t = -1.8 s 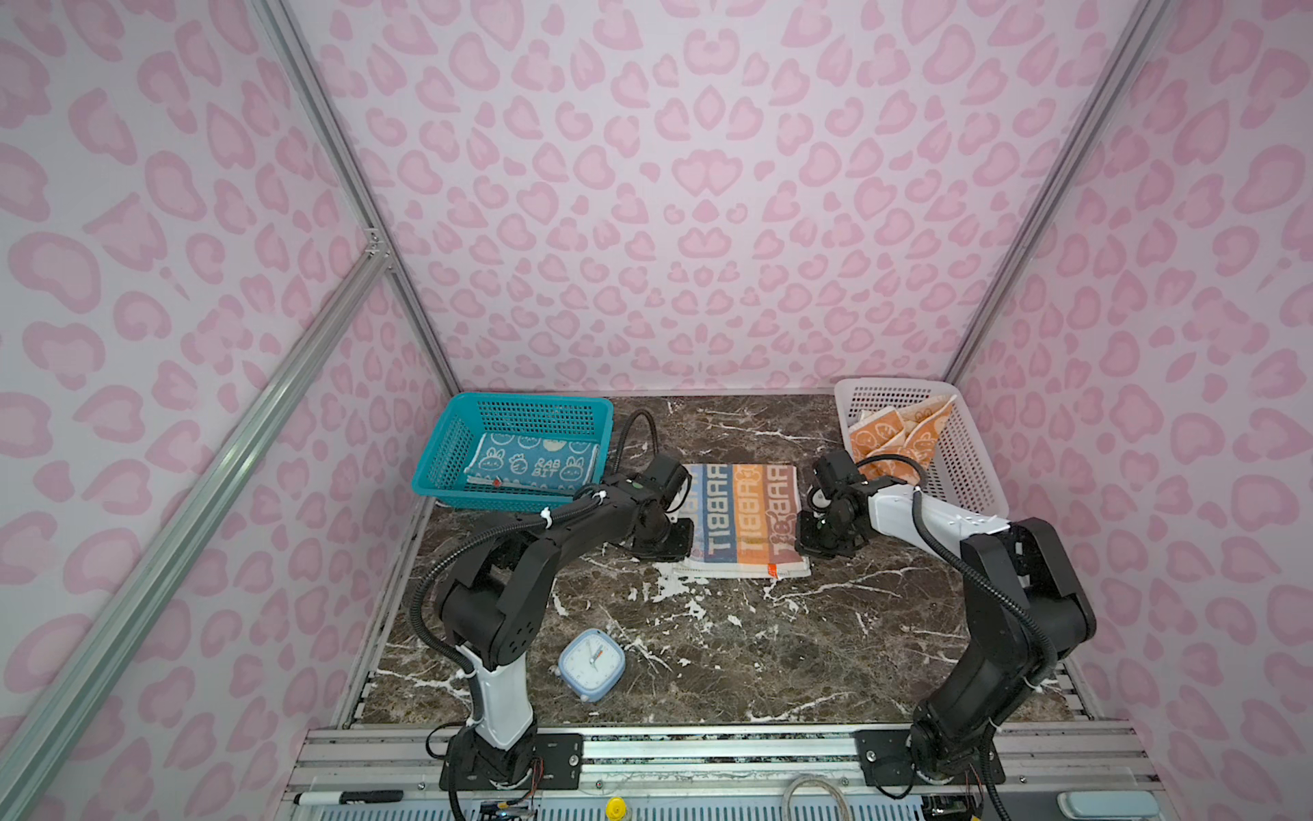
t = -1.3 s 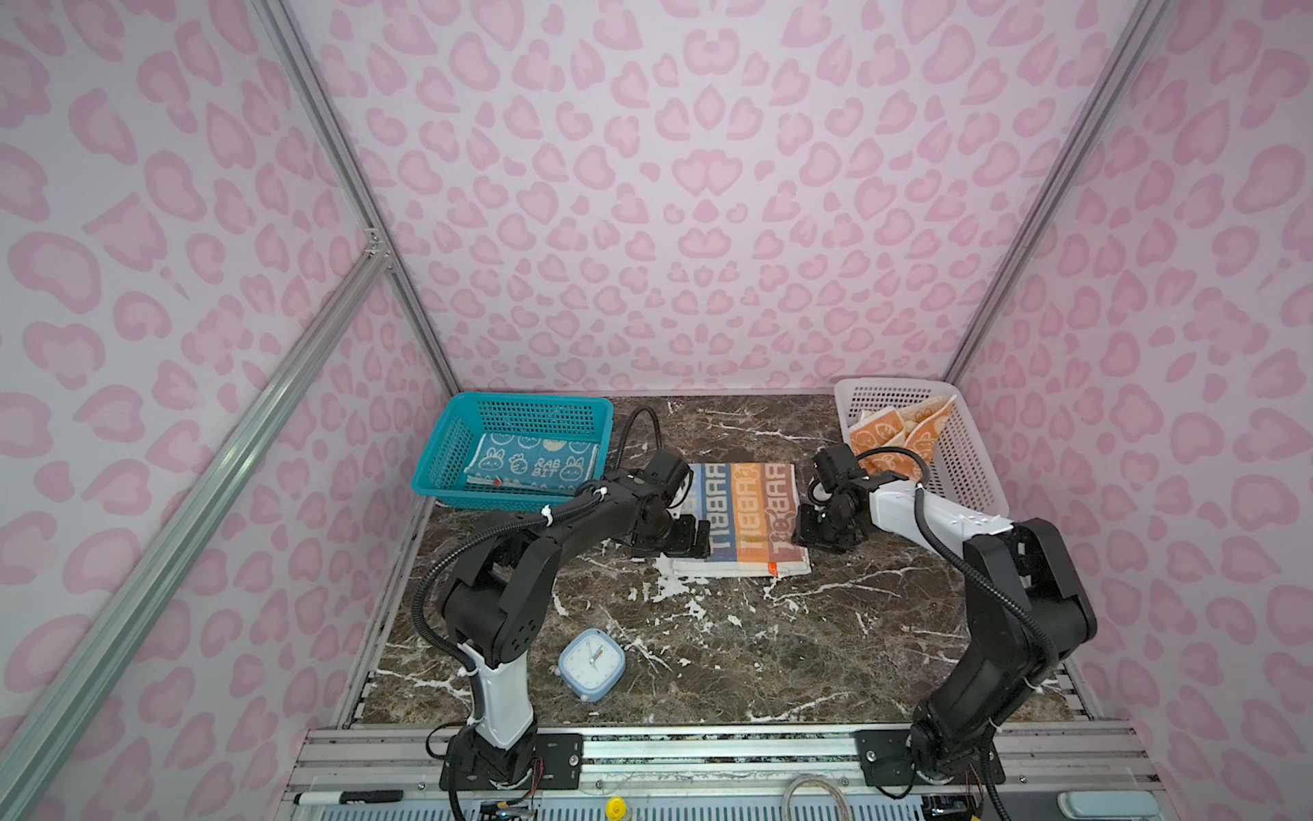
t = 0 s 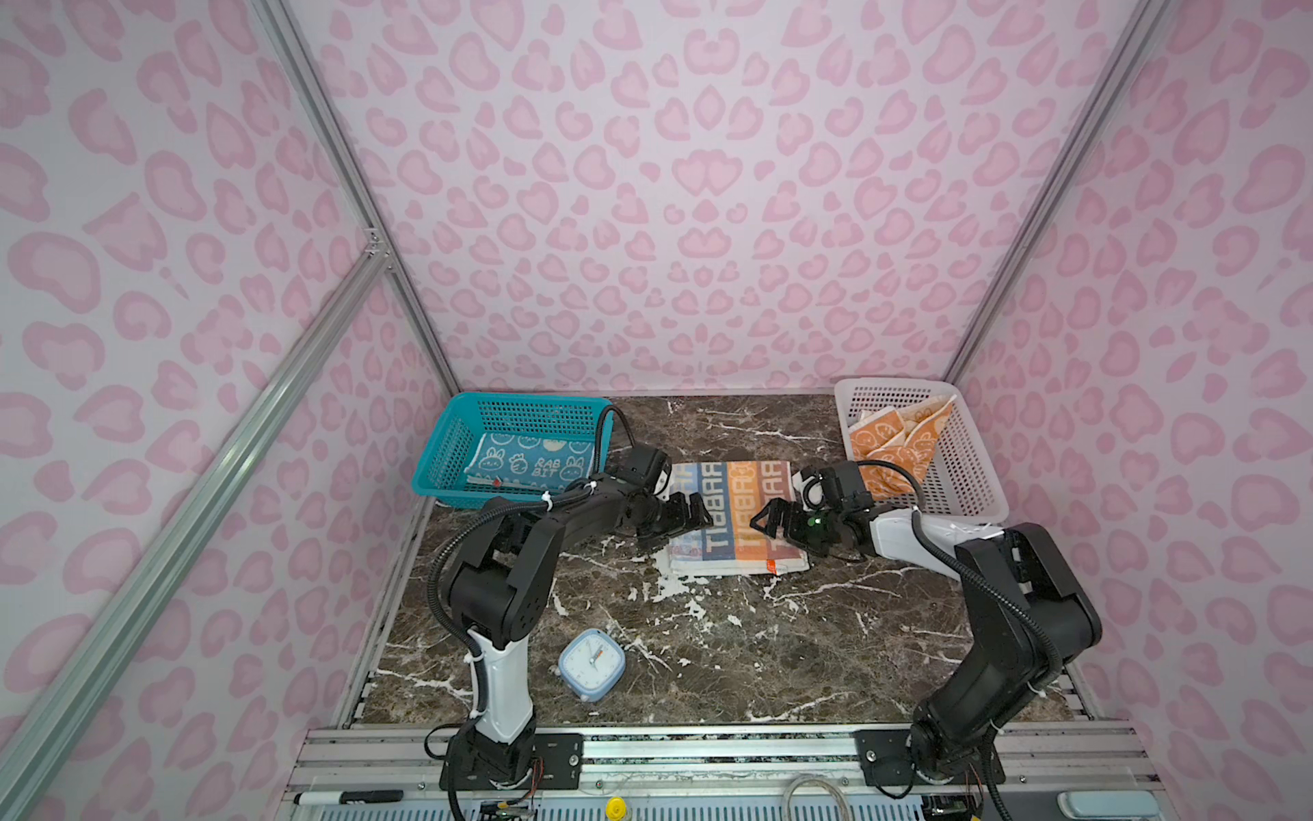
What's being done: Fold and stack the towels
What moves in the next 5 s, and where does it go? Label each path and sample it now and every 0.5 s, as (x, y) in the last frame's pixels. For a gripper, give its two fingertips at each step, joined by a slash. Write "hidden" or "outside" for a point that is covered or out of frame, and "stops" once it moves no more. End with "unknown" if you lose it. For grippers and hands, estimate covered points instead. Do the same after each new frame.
robot's left gripper: (672, 539)/(711, 524) (678, 470)/(717, 457) (698, 451)/(733, 433) (690, 472)/(723, 455) (686, 457)/(722, 447) (674, 474)/(713, 467) (672, 450)/(713, 445) (661, 452)/(701, 447) (661, 460)/(687, 458) (665, 466)/(681, 466) (670, 466)/(675, 466)
robot's right gripper: (752, 524)/(786, 540) (755, 465)/(790, 483) (747, 443)/(777, 466) (751, 447)/(780, 468) (759, 435)/(795, 446) (774, 463)/(792, 464) (775, 463)/(785, 464) stops

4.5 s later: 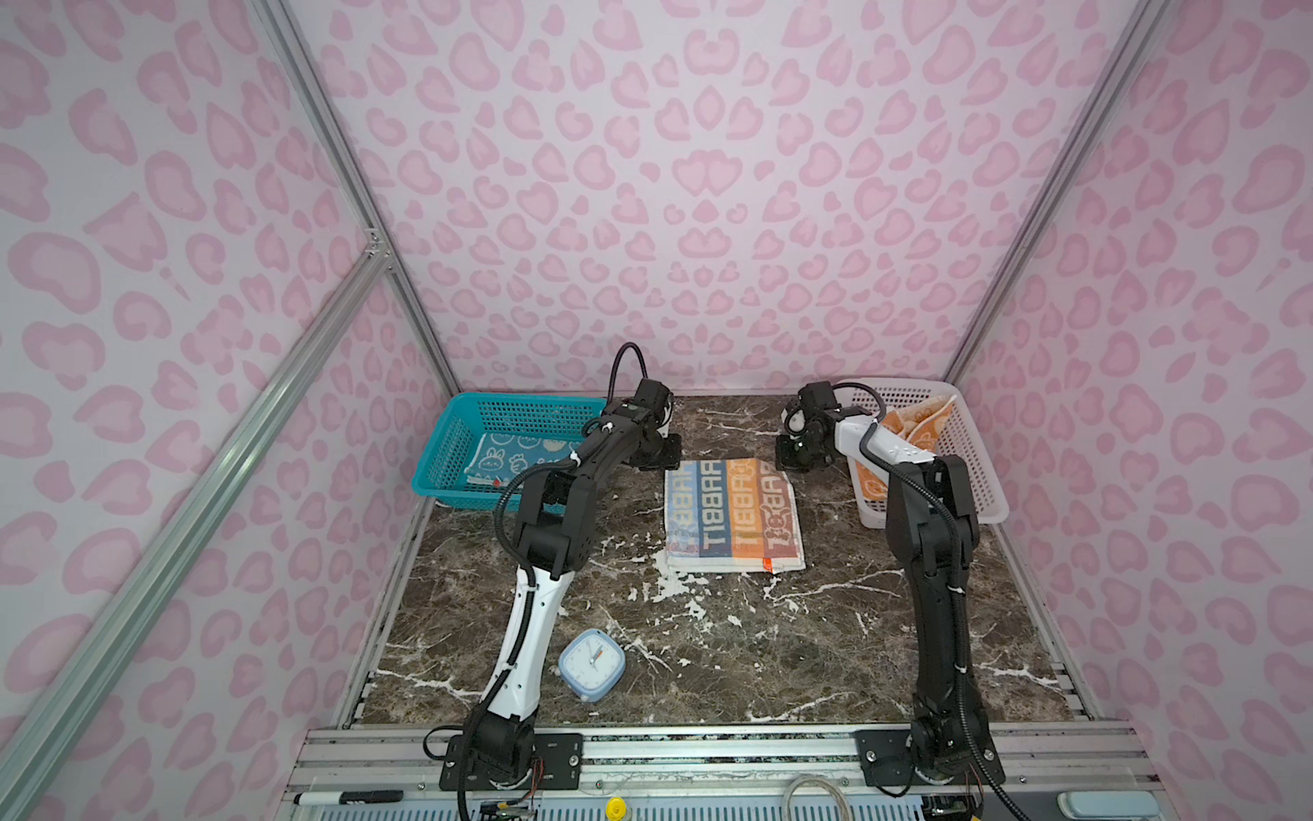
robot's left gripper: (665, 466)/(681, 466) (670, 466)/(675, 466) (668, 467)/(669, 467) (668, 471)/(669, 471) (667, 464)/(668, 464) (667, 446)/(668, 446) (663, 463)/(664, 463) (653, 512)/(654, 512) (656, 501)/(657, 501) (655, 482)/(656, 482) (655, 507)/(656, 506)
robot's right gripper: (776, 469)/(777, 469) (776, 470)/(777, 470) (781, 471)/(782, 471) (786, 464)/(787, 465) (790, 466)/(791, 466) (788, 466)/(789, 467) (786, 477)/(787, 478) (783, 521)/(784, 521) (777, 511)/(778, 511) (784, 488)/(785, 488) (781, 522)/(783, 523)

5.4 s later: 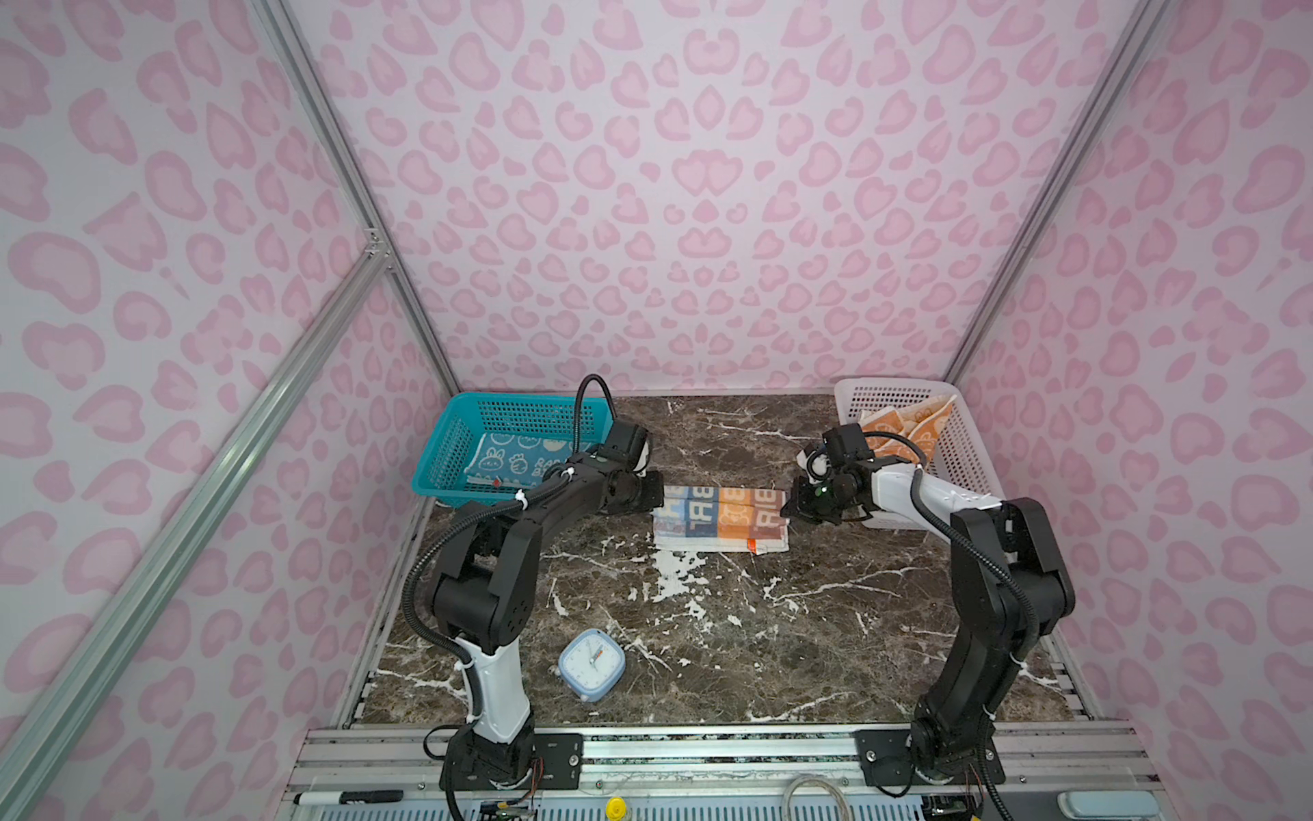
striped lettered towel: (720, 519) (720, 519) (720, 519) (721, 521) (722, 521) (722, 521) (721, 521) (720, 519) (715, 517) (693, 505) (647, 479)
robot's left gripper: (654, 502)/(655, 501) (654, 516)/(657, 515) (644, 502)/(688, 494) (660, 537)/(701, 524) (652, 526)/(694, 515) (644, 521)/(687, 515) (659, 524)/(689, 521) (672, 529)/(680, 528) (668, 523)/(671, 523) (654, 495)/(656, 496) (607, 450)/(610, 451)
robot's right gripper: (782, 514)/(783, 514) (781, 525)/(782, 525) (762, 509)/(790, 518) (745, 524)/(775, 539) (746, 518)/(779, 534) (756, 512)/(793, 527) (749, 518)/(783, 532) (745, 516)/(779, 530) (745, 516)/(779, 530) (740, 510)/(775, 522) (702, 473)/(737, 480)

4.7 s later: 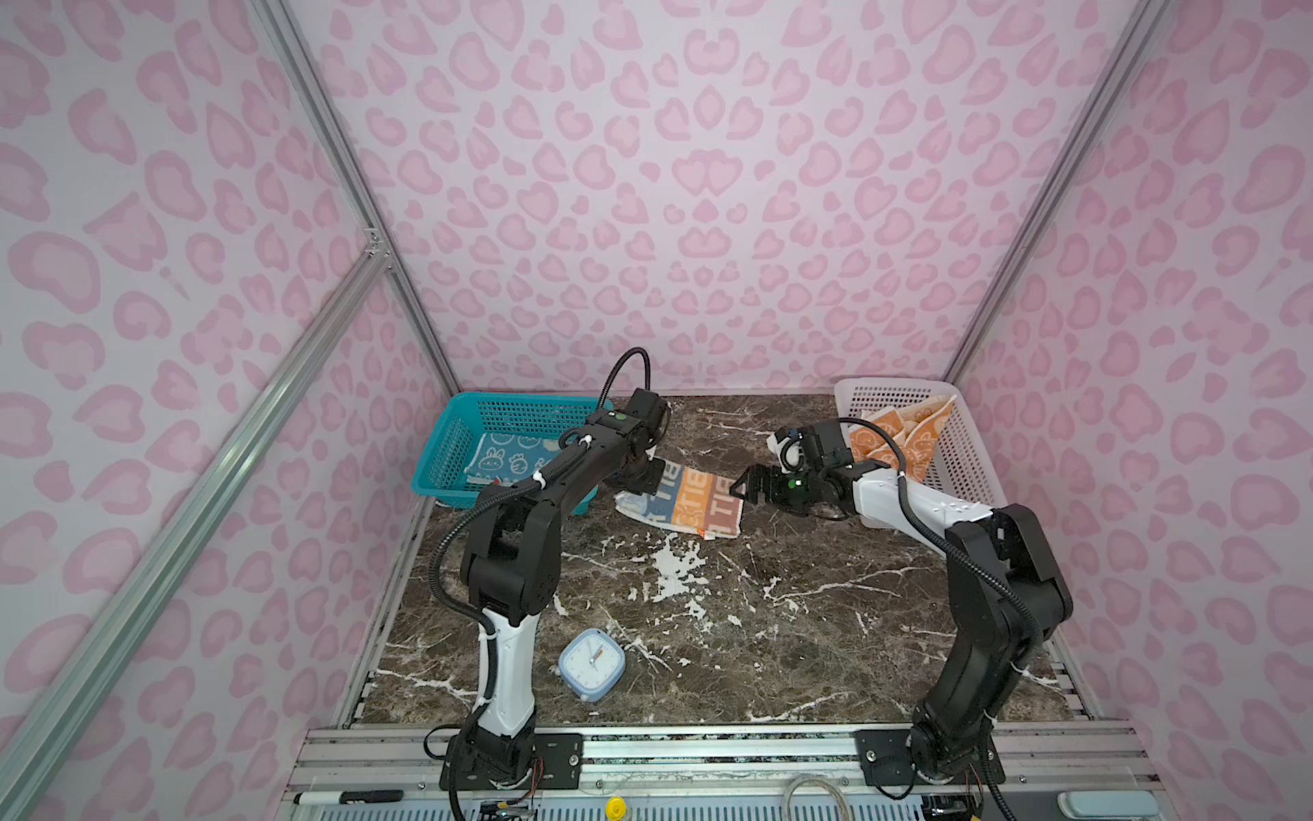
striped lettered towel: (681, 499) (624, 467) (590, 450) (569, 449) (555, 458) (545, 461) (541, 460) stops
robot's left gripper: (638, 486)/(640, 487) (587, 443)/(590, 445) (542, 433)/(545, 434) (513, 440)/(515, 442) (511, 452)/(513, 454) (502, 443)/(504, 444) (491, 444)/(494, 445) (488, 450)/(491, 451) (486, 451)/(489, 452) (461, 441)/(504, 456) (462, 440)/(507, 454)
robot's right gripper: (730, 492)/(765, 502) (687, 464)/(722, 469) (652, 448)/(688, 451) (644, 445)/(681, 447) (648, 458)/(685, 461) stops

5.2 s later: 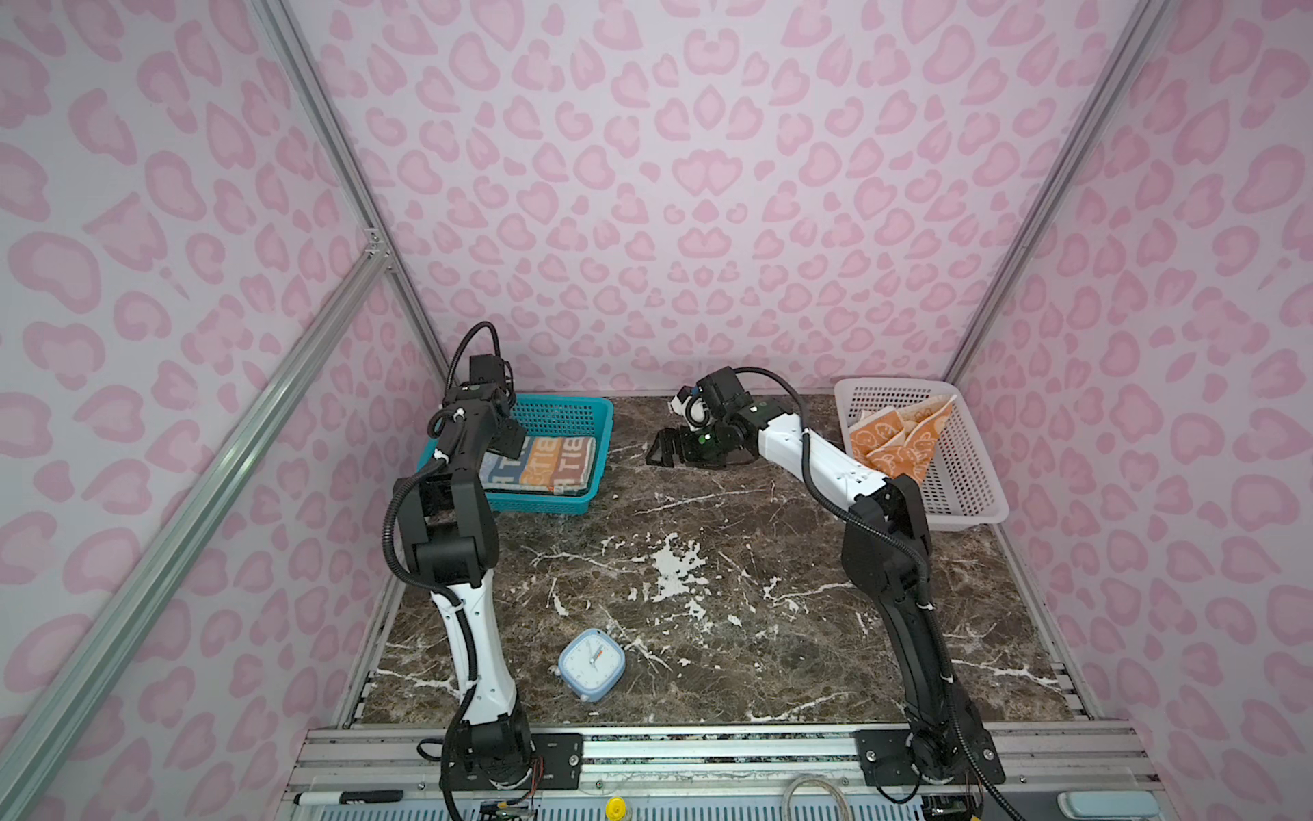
orange patterned towel: (899, 441) (899, 441) (899, 441) (899, 441) (899, 441) (899, 447) (892, 449) (887, 449) (883, 442) (855, 418) (787, 417)
robot's left gripper: (460, 436)/(506, 449) (474, 429)/(520, 442) (495, 416)/(540, 432) (521, 405)/(565, 423) (567, 387)/(609, 410) (635, 387)/(672, 418) (701, 396)/(734, 433) (741, 409)/(771, 449) (739, 403)/(770, 442) (711, 412)/(745, 446) (669, 446)/(703, 475)
robot's right gripper: (646, 461)/(683, 463) (647, 463)/(685, 465) (652, 458)/(689, 460) (668, 459)/(706, 462) (697, 452)/(735, 457) (775, 431)/(817, 442) (879, 459)/(917, 484) (894, 479)/(905, 485) (890, 449)/(892, 450) (837, 383)/(840, 384) (771, 407)/(773, 408)

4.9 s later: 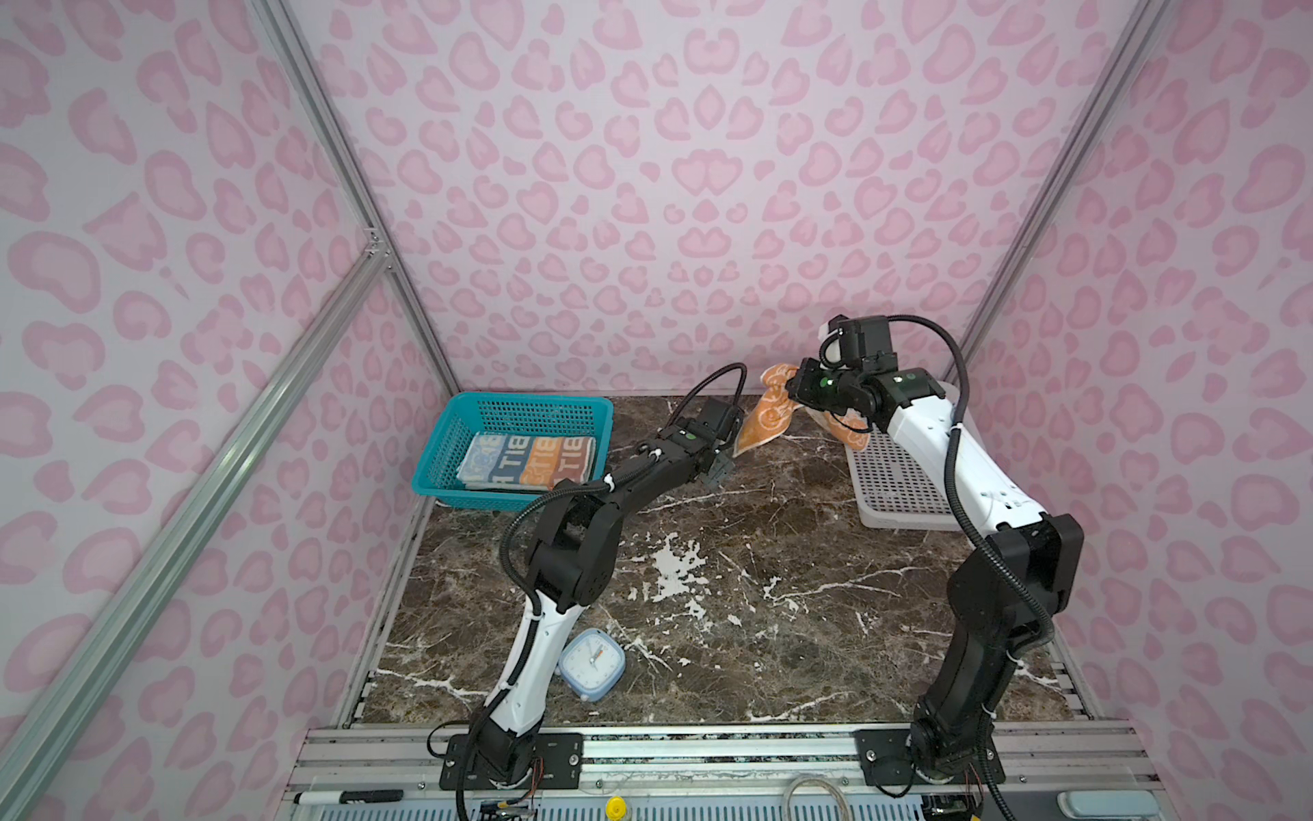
orange patterned towel: (794, 410) (768, 433) (743, 456) (729, 469) (754, 453) (758, 448) (769, 452) (768, 455) (760, 452) (764, 470) (765, 491)
robot's left gripper: (681, 437)/(715, 467) (663, 450)/(697, 479) (651, 449)/(686, 475) (638, 444)/(676, 465) (646, 458)/(688, 475) (636, 381)/(690, 393) (638, 383)/(691, 394) (652, 405)/(703, 414) (654, 418)/(703, 426) (644, 423)/(695, 431) (656, 445)/(704, 449)
robot's right gripper: (788, 385)/(791, 386) (728, 444)/(735, 448) (740, 450)/(769, 464) (727, 494)/(738, 498) (780, 460)/(800, 465) (757, 496)/(765, 498) (795, 453)/(800, 455) (790, 499)/(823, 508) (778, 485)/(783, 486) (780, 503)/(787, 504) (779, 547)/(809, 549)

